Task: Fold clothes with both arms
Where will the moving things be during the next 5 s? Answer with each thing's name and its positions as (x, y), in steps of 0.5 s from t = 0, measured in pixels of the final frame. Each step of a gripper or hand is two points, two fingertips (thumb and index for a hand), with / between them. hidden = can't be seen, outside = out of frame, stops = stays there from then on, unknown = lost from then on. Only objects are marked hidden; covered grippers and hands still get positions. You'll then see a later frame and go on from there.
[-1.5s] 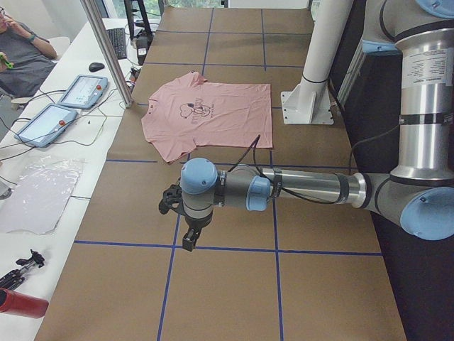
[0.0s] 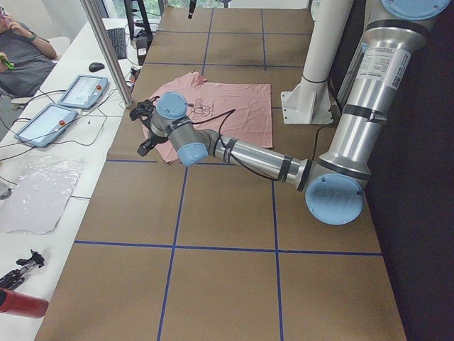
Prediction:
hand on the right: (6, 22)/(3, 18) (15, 17)/(17, 11) (23, 13)/(26, 6) (29, 11)/(32, 4) (34, 11)/(36, 4) (27, 12)/(27, 6) (18, 15)/(16, 9) (9, 17)/(5, 12) stops
robot's right gripper: (190, 18)/(191, 13) (182, 45)/(185, 40) (184, 63)/(187, 58) (189, 70)/(190, 65) (190, 72)/(192, 67) (191, 73)/(192, 68) (191, 74)/(192, 69) (191, 72)/(191, 71) (189, 70)/(189, 70) (181, 71)/(181, 70) (175, 82)/(175, 82)

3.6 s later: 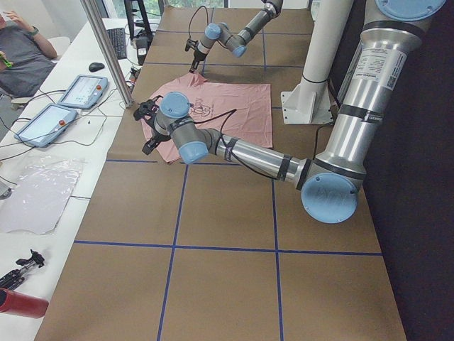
robot's left gripper: (149, 151)/(164, 137) (149, 151)/(164, 137) (149, 151)/(164, 137) (149, 151)/(164, 137) (150, 150)/(165, 136) (153, 146)/(164, 131) (157, 149)/(161, 138) (160, 160)/(163, 150) (163, 163)/(166, 154) stops
robot's right gripper: (191, 72)/(191, 72) (189, 70)/(189, 70) (179, 72)/(180, 72) (175, 84)/(176, 83) (175, 87)/(177, 84) (174, 68)/(177, 59) (181, 42)/(181, 36) stops

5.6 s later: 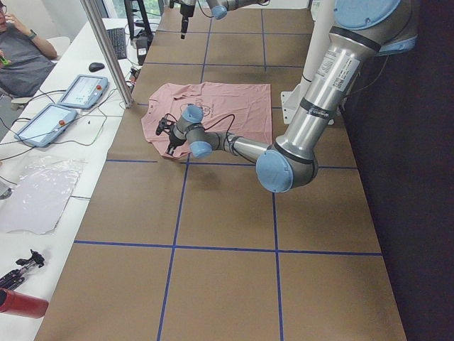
hand on the right: (8, 21)/(5, 16) (8, 21)/(5, 16) (8, 21)/(5, 16) (13, 19)/(10, 15) (18, 19)/(16, 14) (23, 21)/(21, 15) (27, 21)/(25, 15) (29, 16)/(26, 10) (31, 12)/(28, 6) (30, 10)/(26, 5) (25, 13)/(21, 7)
robot's left gripper: (168, 153)/(168, 153) (170, 132)/(170, 132) (173, 118)/(173, 118) (173, 117)/(174, 114) (185, 110)/(190, 98) (211, 107)/(216, 93) (238, 118)/(240, 103) (256, 138)/(256, 124) (262, 146)/(261, 136) (266, 149)/(266, 141) (268, 148)/(268, 142)
robot's right gripper: (183, 39)/(183, 33) (183, 39)/(183, 33) (183, 39)/(183, 33) (183, 39)/(183, 33) (193, 44)/(193, 39) (225, 53)/(227, 48) (252, 63)/(254, 58) (258, 65)/(259, 61) stops

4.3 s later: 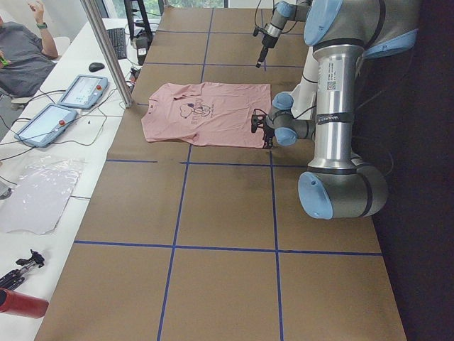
hand on the right: (32, 9)/(28, 4) (27, 12)/(24, 6) (22, 14)/(19, 8) (17, 16)/(14, 11) (12, 22)/(9, 16) (8, 25)/(5, 20) stops
robot's left gripper: (264, 148)/(264, 140) (268, 148)/(268, 142) (269, 147)/(269, 144) (270, 146)/(270, 145) (270, 144)/(270, 143) (270, 143)/(270, 143) (270, 143)/(270, 143) (270, 143)/(270, 143) (271, 143)/(271, 142) (271, 142)/(271, 142) (272, 137)/(272, 136)
robot's right gripper: (258, 67)/(259, 62) (258, 67)/(259, 63) (258, 68)/(259, 63) (259, 69)/(261, 65) (266, 78)/(267, 74) (267, 83)/(269, 79) (268, 86)/(269, 81) stops

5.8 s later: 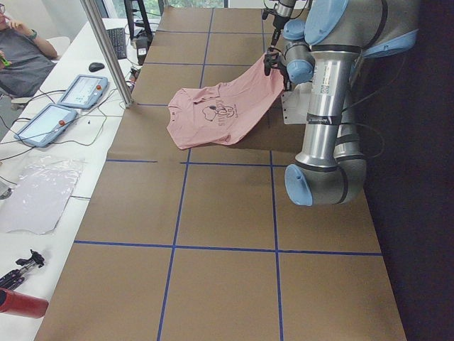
pink T-shirt: (221, 109) (216, 113) (211, 116) (207, 117) (205, 118) (202, 118) stops
robot's left gripper: (285, 90)/(285, 90) (267, 93)/(267, 93) (235, 102)/(235, 102) (208, 115)/(208, 114) (182, 134)/(182, 134) (173, 144)/(173, 143) (174, 143)/(180, 132) (197, 150)/(202, 137) (222, 150)/(222, 141) (226, 150)/(227, 141) (230, 148)/(230, 143)
robot's right gripper: (271, 51)/(271, 51) (258, 56)/(258, 56) (230, 58)/(230, 58) (210, 58)/(211, 58) (191, 75)/(191, 75) (185, 82)/(185, 81) (184, 80)/(186, 74) (188, 70)/(190, 61) stops

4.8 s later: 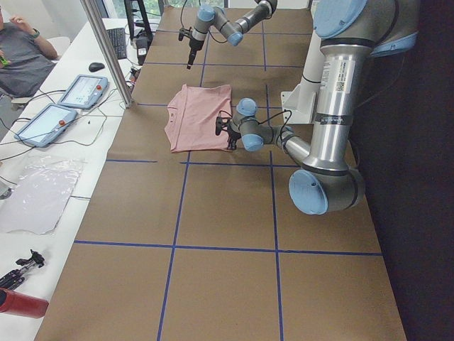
pink T-shirt: (201, 119) (198, 123) (196, 128) (189, 133) (177, 139) (174, 142) stops
hand on the right: (13, 22)/(10, 18) (16, 19)/(13, 15) (20, 16)/(17, 11) (21, 13)/(18, 8) (18, 11)/(16, 3) (10, 18)/(6, 14) stops
robot's left gripper: (229, 149)/(229, 142) (231, 145)/(231, 145) (219, 152)/(219, 152) (164, 165)/(164, 165) (127, 162)/(127, 162) (125, 170)/(134, 164) (128, 162)/(141, 151) (133, 159)/(146, 148) (136, 161)/(148, 150) stops
robot's right gripper: (189, 69)/(191, 61) (189, 69)/(191, 61) (189, 68)/(191, 60) (190, 68)/(192, 60) (191, 68)/(192, 60) (191, 71)/(194, 64) (191, 90)/(197, 84) (197, 107)/(202, 100) (203, 113)/(206, 107) (204, 114)/(206, 109) (204, 116)/(207, 111)

